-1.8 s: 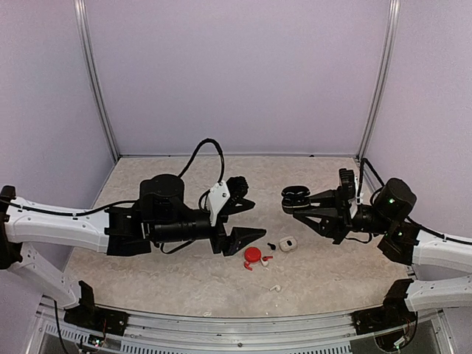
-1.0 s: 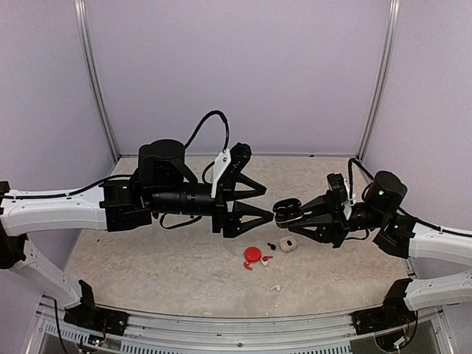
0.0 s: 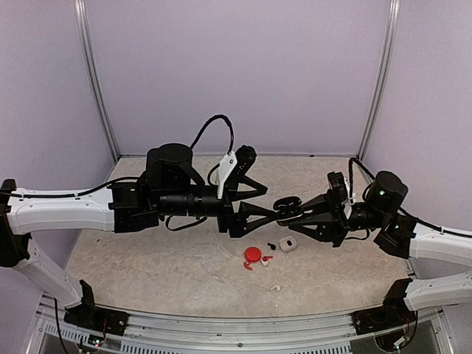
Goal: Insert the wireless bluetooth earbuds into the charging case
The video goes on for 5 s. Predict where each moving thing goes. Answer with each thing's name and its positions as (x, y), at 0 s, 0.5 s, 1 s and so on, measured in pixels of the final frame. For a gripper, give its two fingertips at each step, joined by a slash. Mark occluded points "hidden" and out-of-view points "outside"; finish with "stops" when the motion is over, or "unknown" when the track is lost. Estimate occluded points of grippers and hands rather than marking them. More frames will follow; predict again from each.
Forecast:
black charging case: (288, 211) (311, 191) (329, 186) (334, 186) (335, 187) (336, 188) (336, 188) (335, 189) (333, 192) stops
black earbud: (271, 246) (271, 246) (271, 246) (271, 246) hidden hidden hidden hidden hidden hidden (192, 281)
robot's left gripper: (265, 190)/(276, 215) (252, 182)/(266, 196) (263, 224)/(268, 240) (277, 227)/(277, 240) (273, 242)/(273, 252) (274, 245)/(274, 252) (246, 229)/(247, 233) (210, 241)/(213, 244) (204, 267)/(208, 271) (191, 278)/(199, 285) (195, 270)/(203, 278)
robot's right gripper: (290, 224)/(288, 216) (311, 201)/(311, 194) (328, 196)/(329, 192) (332, 196)/(333, 192) (334, 197)/(334, 193) (334, 197)/(335, 193) (334, 197)/(335, 193) (332, 200)/(333, 196) stops

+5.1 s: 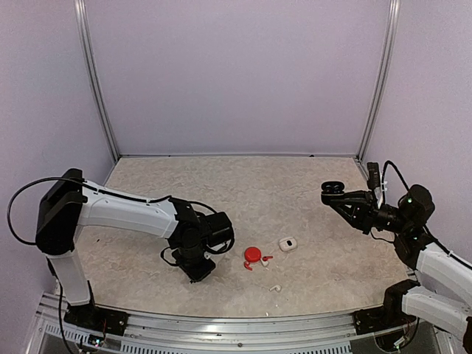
black charging case: (333, 192) (333, 192) (332, 194) (326, 197) (319, 201) (311, 204) (302, 206) (295, 208) (297, 206) stops
robot's left gripper: (194, 272)/(201, 280) (193, 274)/(200, 281) (195, 275)/(200, 280) (200, 270)/(204, 273) (227, 229)/(230, 232) (261, 189)/(265, 194) (290, 194)/(293, 200) (306, 195)/(309, 201) (308, 196)/(312, 202) (308, 193)/(312, 199) (309, 190)/(314, 198)
robot's right gripper: (332, 202)/(332, 198) (332, 202)/(332, 198) (331, 203)/(331, 199) (331, 203)/(331, 199) (324, 207)/(324, 203) (309, 218)/(308, 211) (295, 225)/(294, 217) (291, 223)/(291, 215) (294, 219)/(294, 210) (296, 216)/(296, 208) (297, 215)/(297, 207)

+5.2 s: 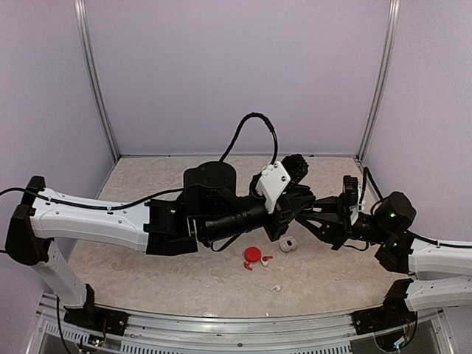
black charging case: (299, 204) (299, 204) (298, 204) (298, 204) (294, 207) (289, 210) (285, 213) (283, 218) (283, 219) (281, 222) (280, 224)
robot's left gripper: (307, 190)/(313, 198) (307, 190)/(314, 201) (307, 186)/(315, 200) (310, 189)/(320, 210) (282, 180)/(290, 204) (272, 211)/(274, 230) (274, 214)/(275, 231) (276, 214)/(278, 231) (278, 215)/(279, 230) (278, 217)/(279, 229) (278, 220)/(279, 229)
robot's right gripper: (297, 216)/(297, 208) (297, 216)/(297, 207) (294, 219)/(294, 210) (294, 217)/(294, 209) (293, 219)/(294, 211) (289, 222)/(288, 215) (286, 226)/(286, 218) (283, 230)/(282, 223) (282, 232)/(281, 224) (280, 235)/(279, 227) (279, 237)/(278, 228)

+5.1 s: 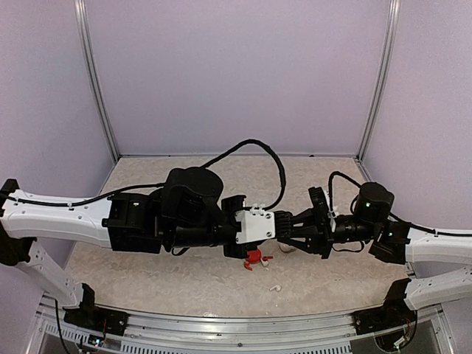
black charging case: (280, 224) hidden hidden hidden (283, 222) (278, 223) (273, 223) (269, 222) (264, 220) (261, 219) (255, 215)
robot's left gripper: (278, 221)/(279, 229) (278, 226)/(278, 235) (279, 229)/(279, 241) (278, 220)/(279, 240) (249, 182)/(263, 228) (249, 193)/(260, 238) (268, 218)/(276, 266) (259, 211)/(270, 258) (245, 199)/(258, 237) (255, 206)/(263, 235) (257, 209)/(263, 231)
robot's right gripper: (278, 238)/(277, 229) (278, 244)/(277, 235) (277, 250)/(276, 240) (278, 243)/(277, 234) (284, 234)/(284, 225) (280, 236)/(279, 227) (274, 236)/(272, 227) (272, 231)/(270, 223) (265, 225)/(264, 220) (261, 229)/(260, 225) (261, 229)/(260, 224)

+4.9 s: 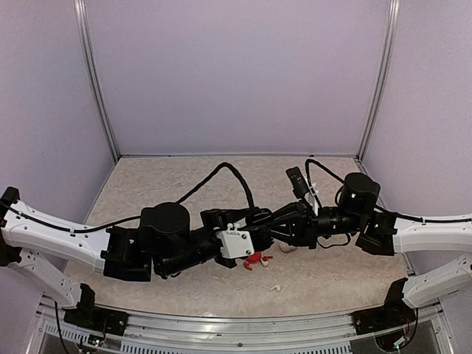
black charging case: (260, 219) (221, 191) (188, 168) (195, 180) (197, 195) (196, 200) stops
white charging case: (288, 244) (288, 244) (288, 244) (288, 244) (288, 244) (288, 244) (288, 244) (288, 244) hidden hidden (287, 223)
robot's left gripper: (257, 210)/(263, 231) (221, 173)/(232, 188) (178, 170)/(189, 172) (187, 181)/(198, 181) (191, 197)/(201, 197) (188, 199)/(203, 200) (189, 173)/(214, 177) (188, 169)/(214, 175) (180, 162)/(208, 168) (181, 162)/(208, 168) (191, 175)/(214, 181)
robot's right gripper: (261, 229)/(260, 224) (281, 205)/(283, 191) (289, 200)/(298, 188) (290, 208)/(302, 199) (290, 218)/(303, 210) (289, 226)/(302, 218) (287, 240)/(300, 233) (286, 249)/(300, 242) (277, 245)/(290, 238) (278, 246)/(292, 238) (281, 240)/(294, 231)

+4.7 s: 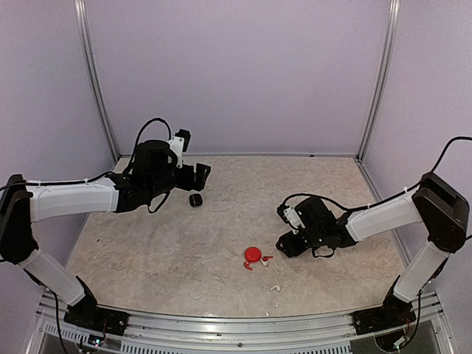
white charging case: hidden (287, 223) (280, 228) (276, 231) (277, 228) (271, 219) (263, 217) (268, 220) (269, 218) stops
robot's left gripper: (182, 163)/(209, 169) (204, 182)/(224, 188) (252, 206)/(266, 215) (265, 224)/(276, 231) (269, 225)/(274, 228) (259, 215)/(262, 219) (257, 217)/(258, 225) (261, 218)/(262, 227) (262, 215)/(263, 224) (264, 218)/(265, 227) (262, 206)/(266, 227)
robot's right gripper: (279, 246)/(292, 238) (280, 231)/(292, 219) (271, 234)/(281, 216) (268, 239)/(279, 218) (269, 235)/(281, 214) (278, 228)/(296, 193) (277, 242)/(280, 217) (273, 240)/(271, 223) (272, 236)/(270, 222) (272, 233)/(270, 222) (272, 230)/(271, 222)

